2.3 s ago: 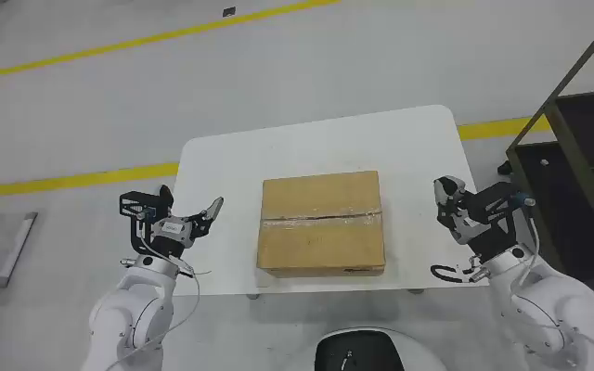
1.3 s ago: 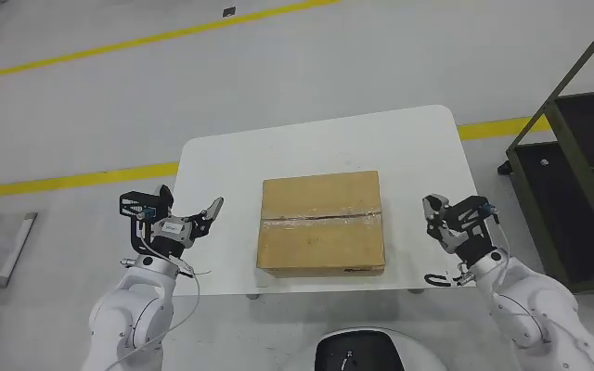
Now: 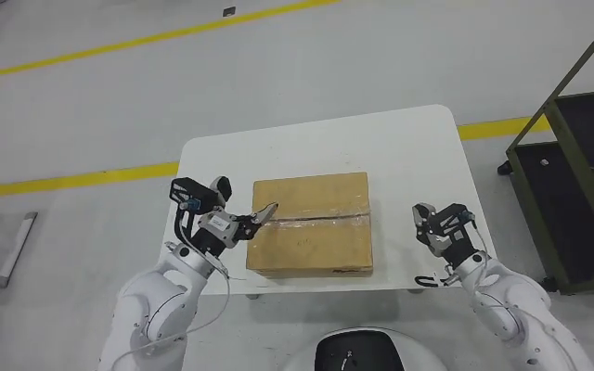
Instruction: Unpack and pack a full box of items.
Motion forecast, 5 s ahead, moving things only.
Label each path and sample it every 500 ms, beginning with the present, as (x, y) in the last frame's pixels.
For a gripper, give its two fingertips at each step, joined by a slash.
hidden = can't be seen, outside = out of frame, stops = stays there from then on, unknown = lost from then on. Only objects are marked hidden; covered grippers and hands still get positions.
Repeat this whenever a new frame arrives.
clear packing tape strip: (310, 221) (310, 221) (310, 221) (310, 221) (310, 221) (310, 221) (310, 221) (309, 218) (301, 219) (299, 223) (291, 218)
robot's left gripper: (223, 180)/(278, 208) (242, 176)/(297, 213) (290, 170)/(341, 218) (311, 178)/(356, 229) (319, 181)/(350, 232) (329, 187)/(351, 239) (333, 191)/(346, 223) (341, 205)/(341, 206) (329, 203)/(329, 203) (333, 200)/(344, 219) (339, 205)/(339, 206)
robot's right gripper: (412, 207)/(413, 207) (422, 208)/(423, 208) (423, 206)/(424, 206) (423, 212)/(423, 212) (420, 215)/(420, 215) (425, 214)/(425, 213) (426, 213)/(426, 213) (424, 213)/(424, 213) (416, 204)/(416, 204) (413, 195)/(413, 195) (409, 194)/(410, 193)

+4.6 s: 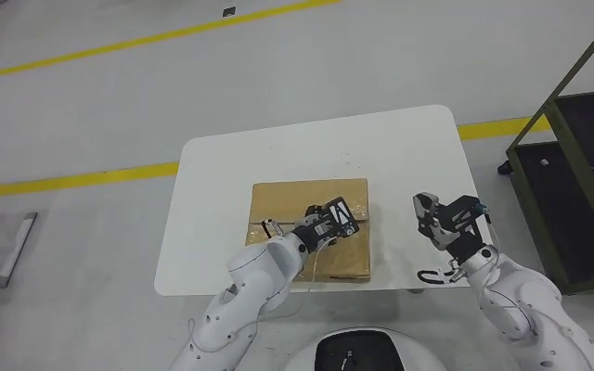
clear packing tape strip: (299, 224) (289, 217) (272, 207) (243, 192) (213, 197) (237, 219) hidden hidden hidden hidden hidden
robot's left gripper: (334, 200)/(345, 220) (335, 200)/(335, 201) (305, 176)/(306, 176) (234, 154)/(235, 154) (156, 149)/(172, 156) (85, 170)/(161, 185) (198, 163)/(255, 202) (313, 189)/(345, 245) (307, 178)/(328, 229) (307, 175)/(322, 224) (319, 183)/(323, 195)
robot's right gripper: (413, 196)/(414, 196) (404, 192)/(404, 191) (360, 200)/(360, 199) (352, 203)/(352, 202) (351, 205)/(351, 204) (351, 204)/(351, 204) (373, 190)/(374, 190) (422, 193)/(422, 193) (429, 199)/(429, 199) stops

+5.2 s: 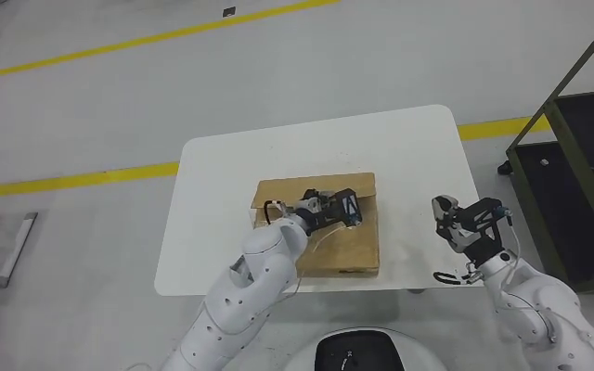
brown cardboard box: (316, 226) (323, 238) (324, 230) (324, 228) (325, 225) (325, 223) (325, 223) (325, 223) (325, 223) (326, 225) (328, 228)
robot's left gripper: (328, 193)/(328, 193) (337, 186)/(341, 203) (342, 123)/(353, 177) (340, 126)/(350, 177) (334, 128)/(357, 180) (302, 170)/(342, 224) (298, 172)/(339, 226) stops
robot's right gripper: (433, 199)/(433, 199) (439, 197)/(439, 197) (447, 200)/(447, 200) (452, 203)/(453, 202) (445, 199)/(446, 199) (404, 228)/(404, 227) (398, 254)/(414, 213) (375, 272)/(388, 227) (372, 275)/(383, 230) (366, 264)/(370, 243) (359, 273)/(364, 251)

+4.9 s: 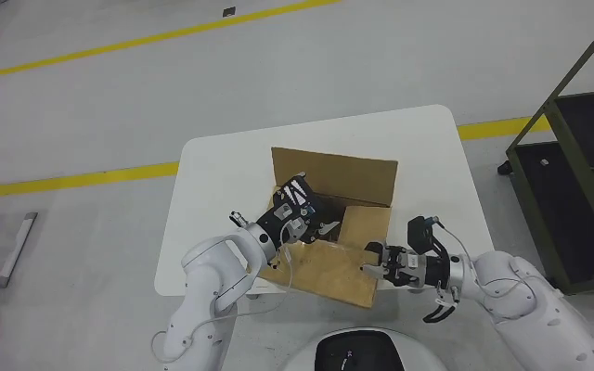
brown cardboard box: (328, 227) (329, 230) (325, 212) (321, 211) (322, 209) (324, 210) (325, 211) (326, 217) (327, 224) stops
robot's left gripper: (298, 172)/(339, 226) (298, 172)/(339, 226) (284, 158)/(333, 209) (266, 151)/(317, 197) (281, 166)/(318, 217) (303, 184)/(330, 243) (318, 204)/(342, 269) (298, 196)/(331, 256) (287, 182)/(324, 238) stops
robot's right gripper: (361, 271)/(366, 250) (360, 262)/(360, 261) (373, 224)/(374, 224) (372, 228)/(372, 227) (374, 233)/(374, 232) (381, 246)/(395, 203) (390, 218)/(394, 198) (366, 257)/(366, 257) (362, 261)/(362, 261) (414, 199)/(414, 199) (384, 230)/(384, 230)

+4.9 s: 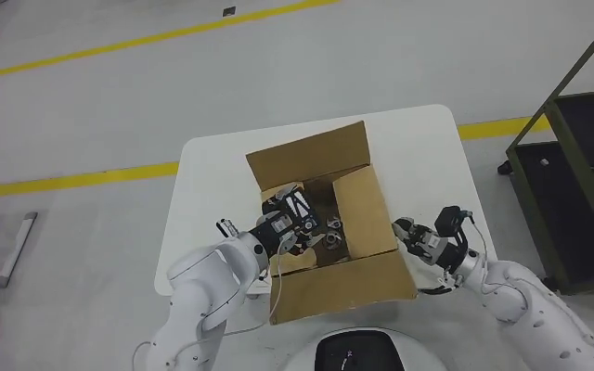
brown cardboard box: (328, 225) (316, 226) stops
robot's left gripper: (287, 182)/(324, 238) (286, 194)/(324, 243) (285, 195)/(323, 242) (270, 202)/(307, 242) (243, 196)/(284, 235) (195, 187)/(243, 223) (188, 196)/(231, 231) (203, 183)/(252, 217) (287, 183)/(334, 230) (335, 206)/(379, 255) (329, 217)/(372, 234)
robot's right gripper: (391, 224)/(391, 224) (389, 228)/(389, 228) (393, 219)/(393, 218) (364, 226)/(364, 226) (362, 225)/(362, 225) (359, 225)/(360, 225) (361, 224)/(361, 224) (371, 208)/(371, 208) (416, 196)/(416, 196) (403, 217)/(403, 217) (391, 224)/(391, 224)

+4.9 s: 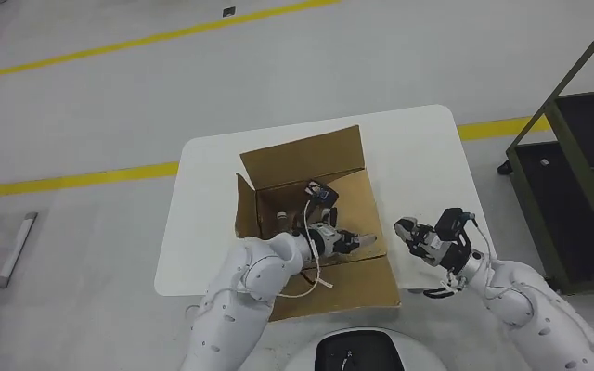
brown cardboard box: (315, 225) (318, 225) (321, 225) (324, 224) (325, 224) stops
robot's left gripper: (333, 214)/(378, 241) (326, 223)/(360, 222) (340, 227)/(371, 226) (365, 207)/(396, 222) (398, 217)/(437, 247) (406, 226)/(443, 261) (393, 219)/(430, 251) (411, 239)/(445, 281) (401, 230)/(435, 264) (337, 184)/(377, 209) (254, 200)/(303, 217)
robot's right gripper: (394, 224)/(394, 224) (386, 228)/(386, 228) (384, 228)/(384, 228) (415, 203)/(430, 193) (476, 174)/(489, 166) (437, 176)/(448, 167) (430, 187)/(430, 187) (422, 180)/(422, 180) (417, 189)/(417, 189) (420, 193)/(420, 193) (413, 203)/(413, 203)

